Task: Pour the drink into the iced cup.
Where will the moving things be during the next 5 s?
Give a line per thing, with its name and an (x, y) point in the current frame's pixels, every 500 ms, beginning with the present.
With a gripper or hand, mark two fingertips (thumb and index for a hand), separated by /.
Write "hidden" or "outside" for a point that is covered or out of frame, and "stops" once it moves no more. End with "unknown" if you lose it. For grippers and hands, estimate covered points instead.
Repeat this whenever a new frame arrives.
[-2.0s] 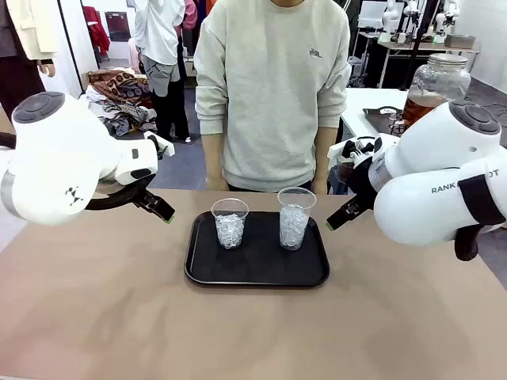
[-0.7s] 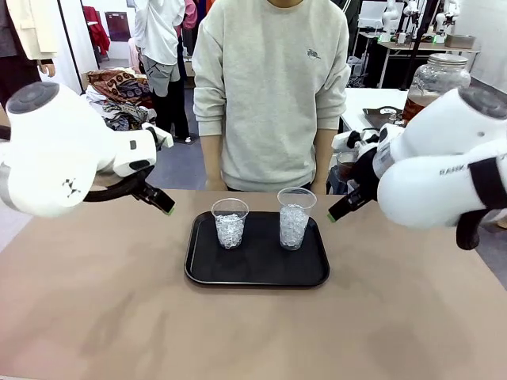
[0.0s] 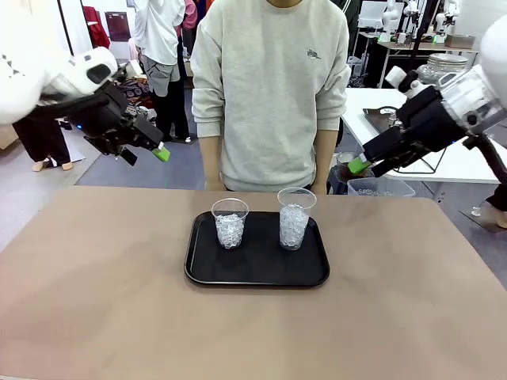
hand on the left: (224, 197)/(217, 205) (224, 197)/(217, 205) (225, 197)/(218, 205) (225, 197)/(218, 205) (226, 196)/(219, 204) (224, 196)/(217, 204) (222, 195)/(215, 203) (228, 169)/(229, 176) (235, 137)/(247, 143) (265, 149)/(280, 170) (273, 155)/(289, 180)
hand on the right: (312, 198)/(318, 206) (313, 198)/(318, 206) (313, 198)/(318, 206) (313, 198)/(318, 206) (313, 198)/(318, 206) (311, 197)/(316, 205) (309, 196)/(314, 204) (306, 194)/(311, 201) (303, 191)/(307, 198) (301, 186)/(305, 193) (302, 186)/(306, 192)
robot's left gripper: (165, 156)/(136, 161) (157, 156)/(133, 173) (159, 157)/(133, 172) (151, 155)/(129, 179) (143, 145)/(131, 178) (142, 150)/(135, 185) stops
robot's right gripper: (374, 176)/(351, 168) (379, 188)/(364, 170) (381, 190)/(364, 173) (381, 192)/(369, 163) (382, 194)/(377, 155) (378, 195)/(376, 156) stops

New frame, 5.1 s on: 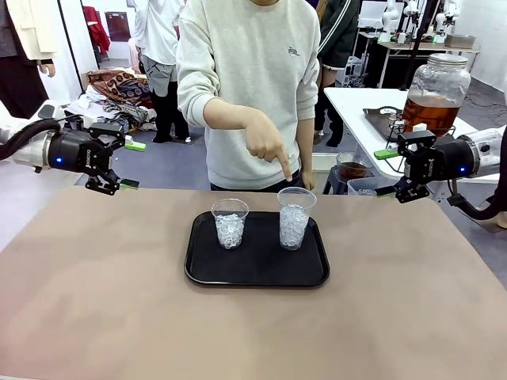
hand on the left: (273, 156)/(290, 180) (275, 157)/(291, 181) (275, 158)/(291, 182) (278, 157)/(293, 182) (283, 156)/(297, 180) (286, 156)/(299, 180) (284, 157)/(297, 181) (284, 158)/(295, 182) (284, 159)/(295, 183) (284, 160)/(295, 184) (256, 162)/(259, 178)
hand on the right: (303, 186)/(307, 192) (304, 187)/(308, 193) (308, 189)/(312, 197) (309, 190)/(313, 197) (312, 191)/(316, 198) (313, 192)/(317, 199) stops
robot's right gripper: (375, 194)/(375, 157) (374, 192)/(374, 157) (371, 182)/(377, 161) (367, 185)/(376, 172) (366, 183)/(375, 171) (351, 182)/(359, 189) (338, 187)/(345, 202) (337, 188)/(344, 202) (334, 191)/(341, 207) (326, 198)/(332, 217) (318, 205)/(324, 224)

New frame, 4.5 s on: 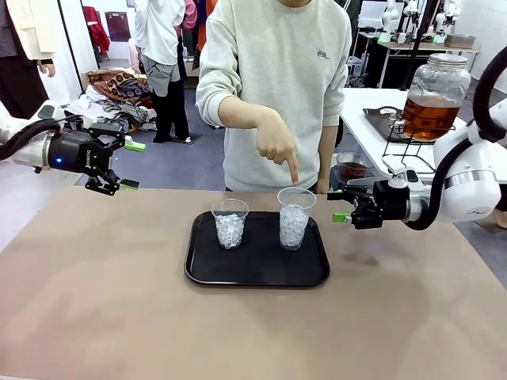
hand on the left: (284, 160)/(295, 184) (256, 162)/(259, 178) (228, 164)/(223, 171) (221, 177)/(217, 181) (222, 187)/(217, 192) stops
robot's right gripper: (326, 198)/(332, 217) (318, 205)/(324, 224) (310, 205)/(315, 223) (303, 207)/(308, 225) (303, 207)/(307, 226) (300, 209)/(304, 228) (294, 212)/(299, 231) (290, 211)/(294, 229) (285, 210)/(287, 228) (284, 211)/(285, 229) (282, 212)/(283, 228)

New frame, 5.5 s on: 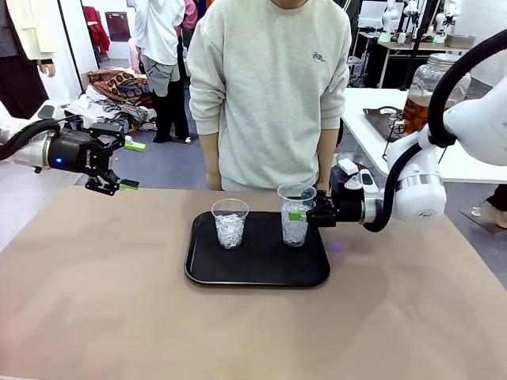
tall clear plastic cup with ice: (295, 215) (296, 197) (296, 180) (297, 164) stops
hand on the left: (222, 188)/(217, 194) (221, 188)/(216, 193) (221, 188)/(216, 193) (221, 187)/(216, 193) (219, 186)/(215, 192) (216, 186)/(211, 191) (211, 185)/(206, 190) (210, 186)/(205, 191) (211, 187)/(206, 192) stops
hand on the right: (315, 194)/(319, 201) (315, 192)/(319, 199) (312, 185)/(314, 193) (295, 147)/(303, 154) (282, 111)/(295, 114) (278, 109)/(296, 107) (276, 139)/(306, 131) (276, 145)/(314, 141) stops
robot's right gripper: (286, 200)/(288, 213) (287, 181)/(289, 193) (286, 163)/(289, 178) (286, 145)/(290, 160) stops

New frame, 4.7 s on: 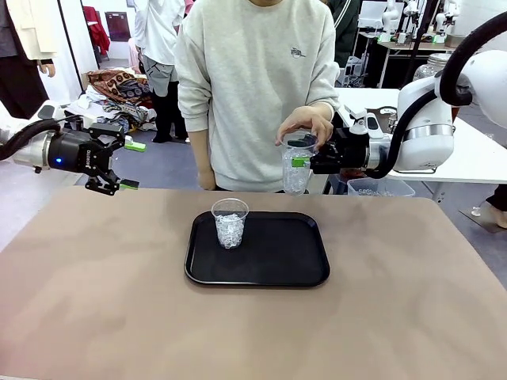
tall clear plastic cup with ice: (297, 163) (296, 162) (294, 161) (293, 161) (294, 161) (294, 161) (296, 156) (311, 142) (339, 136) (358, 138) (370, 147)
hand on the left: (215, 187)/(210, 192) (215, 187)/(209, 192) (214, 187)/(209, 192) (214, 187)/(208, 192) (213, 187)/(208, 192) (211, 187)/(206, 192) (215, 185)/(211, 191) (262, 165)/(259, 174) (335, 135)/(334, 139) (377, 119)/(380, 117) (398, 113)/(405, 108)
hand on the right: (276, 144)/(315, 146) (275, 143)/(313, 141) (273, 142)/(310, 136) (271, 142)/(307, 131) (273, 142)/(308, 131) (275, 143)/(307, 133) (279, 136)/(310, 128) (297, 123)/(326, 120) (327, 118)/(356, 112) (350, 125)/(375, 115) (365, 149)/(379, 138)
robot's right gripper: (287, 145)/(291, 160) (287, 145)/(291, 160) (292, 147)/(297, 163) (316, 157)/(322, 173) (337, 177)/(345, 196) (342, 184)/(350, 204) stops

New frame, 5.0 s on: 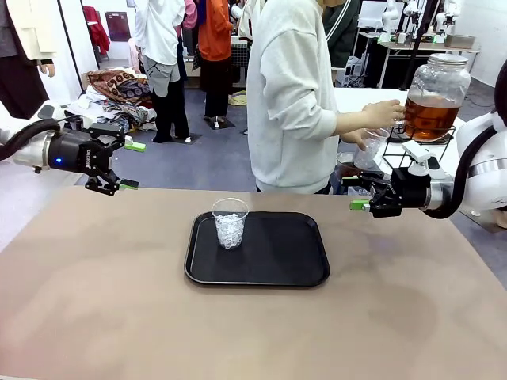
hand on the right: (365, 149)/(379, 138) (372, 146)/(385, 135) (375, 144)/(388, 134) stops

